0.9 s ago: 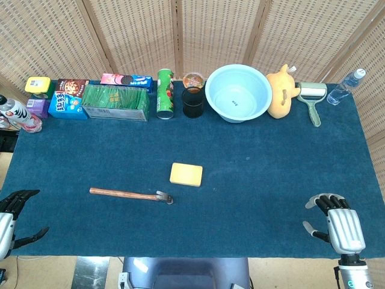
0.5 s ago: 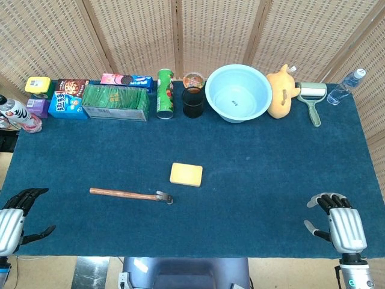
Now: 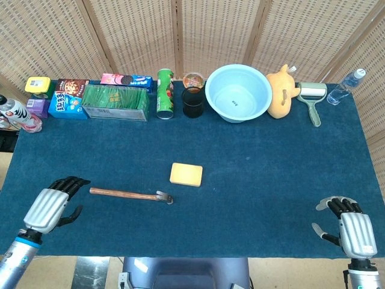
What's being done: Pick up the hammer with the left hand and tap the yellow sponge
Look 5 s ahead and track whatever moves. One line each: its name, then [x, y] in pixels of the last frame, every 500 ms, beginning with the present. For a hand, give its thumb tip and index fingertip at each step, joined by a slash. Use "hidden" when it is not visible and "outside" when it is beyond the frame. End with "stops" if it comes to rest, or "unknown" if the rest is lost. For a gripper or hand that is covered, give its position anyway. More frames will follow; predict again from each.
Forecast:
claw hammer with wooden handle: [132, 195] [132, 195] [132, 195] [132, 195] [132, 195] [133, 194] [124, 184] [119, 171] [137, 170] [147, 171] [145, 169]
left robot hand: [82, 206]/[90, 182] [123, 199]/[137, 178] [139, 200]/[150, 185] [143, 202]/[153, 186] [143, 200]/[151, 191] [145, 199]/[153, 191] [139, 188]/[146, 180] [137, 176]/[144, 167] [154, 175]/[159, 167] [163, 176]/[168, 168] [161, 174]/[166, 165]
right robot hand: [312, 223]/[316, 209] [318, 225]/[322, 210] [321, 226]/[326, 211] [326, 228]/[331, 213] [326, 228]/[331, 213] [328, 230]/[334, 215] [326, 229]/[332, 214] [324, 227]/[330, 213] [327, 228]/[333, 214] [332, 230]/[338, 215] [331, 229]/[337, 215]

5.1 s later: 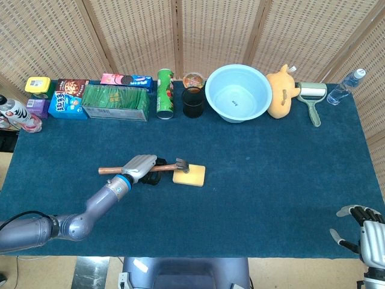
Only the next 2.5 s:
claw hammer with wooden handle: [144, 168] [144, 174] [126, 169] [109, 178] [128, 175] [128, 175]
left robot hand: [160, 173]/[165, 164] [160, 178]/[165, 170] [142, 172]/[146, 164] [128, 179]/[131, 171] [138, 194]/[148, 157] [114, 194]/[120, 154]
right robot hand: [330, 229]/[336, 214] [332, 229]/[338, 215] [325, 226]/[331, 212] [320, 226]/[325, 211] [325, 228]/[331, 214] [320, 224]/[325, 210]

